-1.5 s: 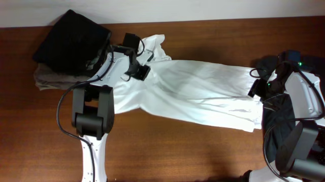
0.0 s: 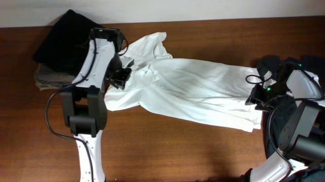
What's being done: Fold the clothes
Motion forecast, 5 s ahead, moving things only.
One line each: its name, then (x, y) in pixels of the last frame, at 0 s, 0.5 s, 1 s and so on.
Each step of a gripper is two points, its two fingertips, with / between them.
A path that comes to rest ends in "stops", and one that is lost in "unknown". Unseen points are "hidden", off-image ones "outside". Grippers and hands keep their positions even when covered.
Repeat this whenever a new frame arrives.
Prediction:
white t-shirt: (180, 88) (175, 88) (170, 89) (166, 89) (166, 89) (166, 89) (165, 89) (165, 90) (165, 90) (168, 93) (172, 98)
robot's left gripper: (121, 88)/(125, 89) (118, 95)/(122, 96) (114, 106)/(114, 106) (104, 108)/(104, 108) (104, 108)/(104, 108) (104, 108)/(104, 108) (98, 106)/(102, 105) (103, 76)/(111, 75) (114, 99)/(114, 99) (115, 114)/(115, 114) (109, 103)/(118, 102)
robot's right gripper: (245, 104)/(254, 108) (240, 107)/(249, 111) (249, 103)/(266, 112) (235, 102)/(245, 106) (230, 114)/(235, 116) (243, 101)/(243, 102) (232, 99)/(242, 103) (237, 117)/(238, 118) (228, 96)/(230, 97) (237, 113)/(239, 114) (257, 91)/(260, 93)

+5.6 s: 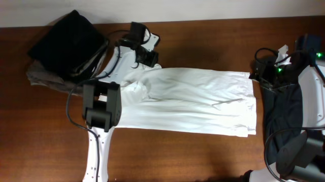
white t-shirt: (172, 98) (172, 98) (172, 99) (171, 101) (171, 106) (170, 111) stops
robot's left gripper: (148, 56)/(158, 60) (147, 54)/(147, 54) (139, 64)/(139, 64) (135, 73)/(135, 73) (128, 79)/(128, 79) (122, 96)/(122, 96) (117, 116)/(124, 117) (110, 82)/(121, 83) (118, 102)/(119, 102) (108, 112)/(108, 112) (113, 73)/(122, 74)
robot's right gripper: (249, 77)/(260, 83) (249, 78)/(260, 84) (256, 56)/(269, 62) (242, 71)/(249, 75) (249, 73)/(249, 73) (258, 103)/(258, 103) (250, 118)/(258, 121) (236, 103)/(246, 108) (235, 105)/(240, 108) (235, 107)/(237, 109) (234, 106)/(238, 109)

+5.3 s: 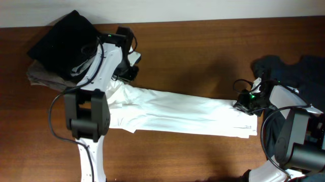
white t-shirt: (170, 112) (170, 112) (169, 112) (168, 112) (167, 112) (168, 114) (155, 116) (151, 116) (170, 109) (181, 104) (173, 106)
robot's left gripper: (126, 81)/(130, 82) (121, 83)/(127, 86) (121, 92)/(121, 92) (85, 92)/(97, 93) (91, 94)/(92, 94) (120, 88)/(122, 88) (98, 106)/(98, 106) (97, 106)/(103, 105) (93, 82)/(100, 80) (89, 77)/(97, 76) (89, 78)/(97, 77)
robot's right gripper: (234, 106)/(238, 109) (234, 107)/(238, 109) (234, 107)/(238, 109) (234, 107)/(238, 109) (235, 113)/(241, 118) (239, 105)/(249, 113) (238, 113)/(250, 120) (220, 120)/(222, 121) (257, 90)/(257, 91) (207, 80)/(207, 80) (186, 87)/(195, 89)

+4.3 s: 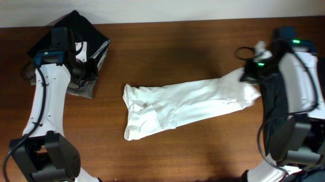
white t-shirt: (184, 104) (176, 106) (172, 107) (172, 107) (167, 106) (142, 101) (134, 94) (149, 96) (152, 99) (155, 99) (151, 93)
robot's left gripper: (89, 76)/(97, 74) (89, 78)/(97, 76) (91, 79)/(101, 77) (117, 104)/(131, 101) (134, 112)/(145, 109) (125, 111)/(125, 111) (130, 80)/(130, 80) (146, 85)/(168, 92) (118, 69)/(137, 71) (125, 106)/(139, 107) (129, 96)/(146, 93)
robot's right gripper: (239, 79)/(239, 80) (186, 88)/(192, 89) (203, 84)/(209, 86) (196, 112)/(201, 112) (196, 111)/(201, 112) (197, 112)/(201, 113) (201, 97)/(204, 97) (200, 97)/(204, 97) (162, 104)/(170, 102) (177, 100)/(181, 101) (169, 95)/(173, 95)

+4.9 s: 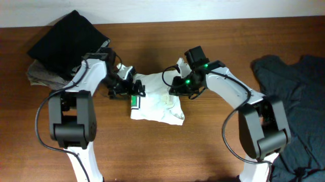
white t-shirt: (157, 99) (129, 71) (101, 43) (79, 21) hidden hidden hidden hidden hidden hidden hidden
robot's left gripper: (129, 99)/(146, 96) (144, 97)/(148, 95) (132, 43)/(133, 43) (62, 32)/(63, 31) (35, 63)/(48, 49) (101, 49)/(129, 66) (101, 50)/(129, 65) (101, 50)/(129, 65) (101, 51)/(129, 65) (99, 55)/(127, 69) (92, 55)/(123, 70)
robot's right gripper: (169, 93)/(174, 93) (169, 97)/(171, 97) (190, 73)/(191, 73) (193, 80)/(195, 80) (195, 80)/(197, 80) (208, 56)/(235, 54) (210, 71)/(238, 70) (220, 102)/(249, 91) (220, 115)/(246, 110) stops

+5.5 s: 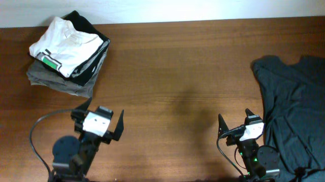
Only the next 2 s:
robot's left gripper: (92, 98)/(122, 110) (94, 113)/(121, 121) stops

